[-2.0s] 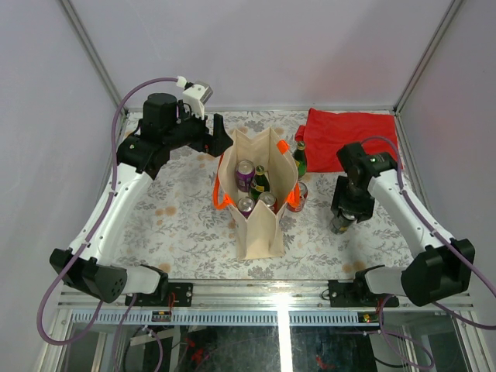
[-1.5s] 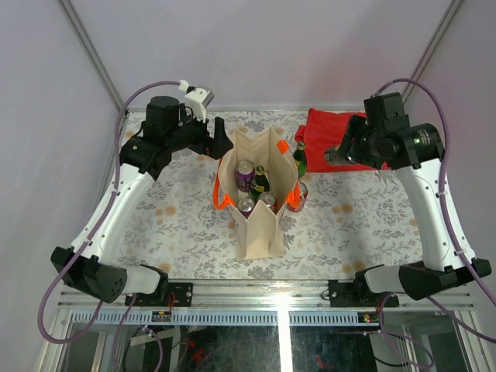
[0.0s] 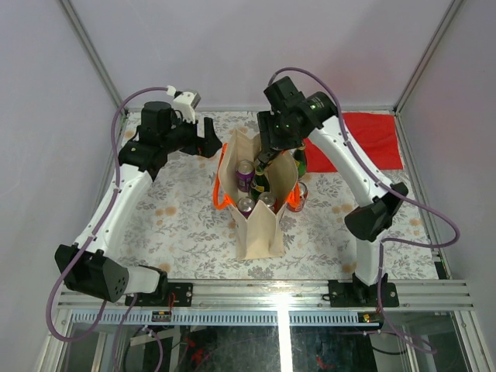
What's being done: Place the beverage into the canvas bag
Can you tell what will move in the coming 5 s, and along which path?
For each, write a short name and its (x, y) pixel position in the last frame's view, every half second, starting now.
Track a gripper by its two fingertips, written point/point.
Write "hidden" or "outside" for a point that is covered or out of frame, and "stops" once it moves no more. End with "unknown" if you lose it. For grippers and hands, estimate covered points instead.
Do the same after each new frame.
black can: (267, 157) (268, 159) (269, 161) (269, 163) (268, 167) (266, 171) stops
robot's right gripper: (264, 150)/(282, 148) (263, 149)/(281, 146) (263, 156)/(280, 153) (263, 160)/(280, 157) (262, 164)/(279, 160) (261, 170)/(277, 166) stops

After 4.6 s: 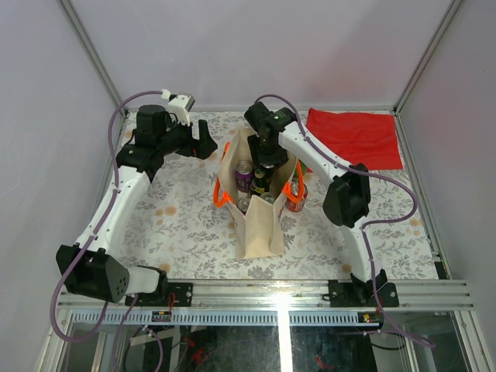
robot's left gripper: (195, 139)/(217, 145) (195, 127)/(217, 133) (196, 122)/(217, 128) (195, 121)/(215, 127) (194, 121)/(215, 127) (197, 129)/(217, 135) (197, 128)/(216, 135) (197, 128)/(216, 135) (196, 126)/(216, 134) (197, 126)/(217, 134) (200, 127)/(220, 136)
robot's right gripper: (260, 171)/(276, 168) (261, 173)/(276, 169) (260, 173)/(275, 169) (259, 173)/(274, 169) (259, 174)/(274, 170) (254, 173)/(272, 169) (255, 171)/(275, 166) (254, 149)/(276, 145) (282, 113)/(306, 117) (311, 159)/(333, 163) (286, 187)/(308, 188)

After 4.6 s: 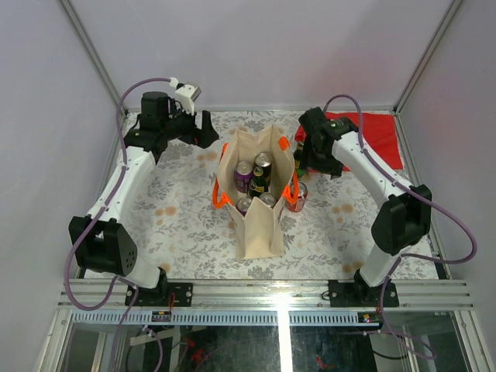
red can: (297, 197) (297, 197) (297, 197) (297, 197) (297, 197) (297, 197) (297, 197) (297, 197) (300, 197) (308, 178) (299, 153)
robot's left gripper: (198, 127)/(218, 135) (200, 125)/(221, 135) (204, 130)/(224, 141) (204, 131)/(225, 143) (205, 134)/(225, 146) (207, 135)/(227, 147) (208, 136)/(228, 149) stops
robot's right gripper: (309, 173)/(331, 177) (284, 190)/(306, 191) (283, 190)/(306, 190) (292, 172)/(316, 175) (298, 181)/(321, 184) (291, 182)/(313, 184) (287, 194)/(309, 195) (287, 196)/(308, 197) (290, 198)/(309, 199) (299, 171)/(320, 175) (298, 147)/(320, 152)

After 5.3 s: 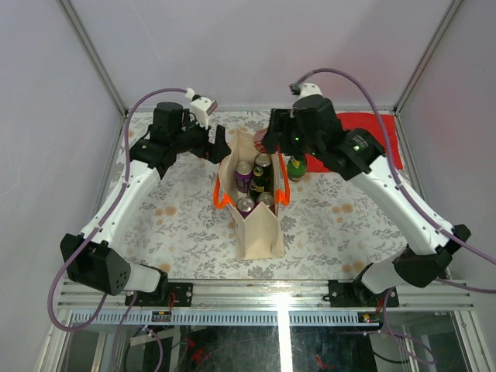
red can: (268, 139) (253, 183) (256, 211) (258, 228) hidden hidden hidden hidden hidden (269, 208) (269, 208)
canvas bag with orange handles: (254, 191) (254, 191) (259, 193) (262, 194) stops
robot's left gripper: (210, 139)/(231, 150) (190, 141)/(213, 144) (190, 146)/(212, 147) (192, 144)/(214, 145) (193, 139)/(215, 140) (194, 129)/(216, 130) stops
robot's right gripper: (264, 141)/(286, 140) (247, 183)/(268, 178) (242, 233)/(263, 224) (250, 237)/(271, 231) (269, 231)/(290, 228) (265, 226)/(285, 221) (266, 231)/(285, 225) (266, 233)/(286, 228) (269, 230)/(290, 225) (269, 229)/(293, 223) (267, 207)/(291, 202)

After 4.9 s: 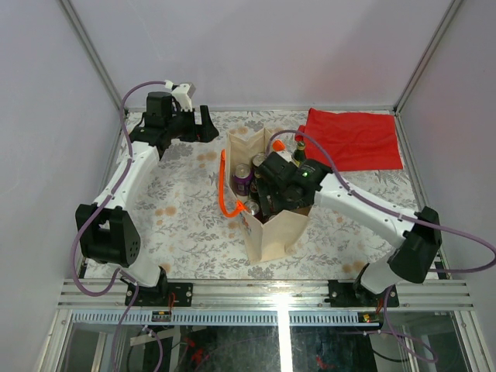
green glass bottle: (298, 163) hidden (298, 163) (298, 163) (298, 163) (298, 163) (298, 163) (303, 170) (308, 187) (321, 212) (327, 219)
robot's right gripper: (267, 212)/(292, 206) (262, 179)/(288, 175) (281, 109)/(306, 112) (302, 131)/(322, 133) (294, 141)/(313, 143) (293, 150)/(310, 152) (296, 153)/(304, 153) (301, 160)/(308, 160) (304, 177)/(312, 178) (323, 206)/(332, 206) (327, 210)/(336, 211)

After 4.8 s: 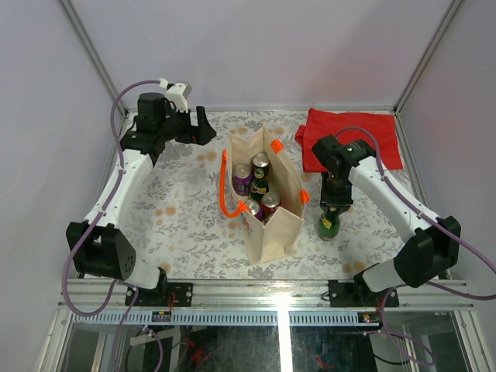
green glass bottle: (329, 223) (323, 209) (322, 207) (322, 207) (322, 207) (322, 206) (322, 206) stops
robot's right gripper: (327, 213)/(336, 214) (321, 197)/(330, 198) (319, 199)/(330, 200) (318, 202)/(334, 203) (320, 202)/(328, 203) (320, 202)/(329, 202) (320, 196)/(329, 196) (319, 203)/(328, 203) stops

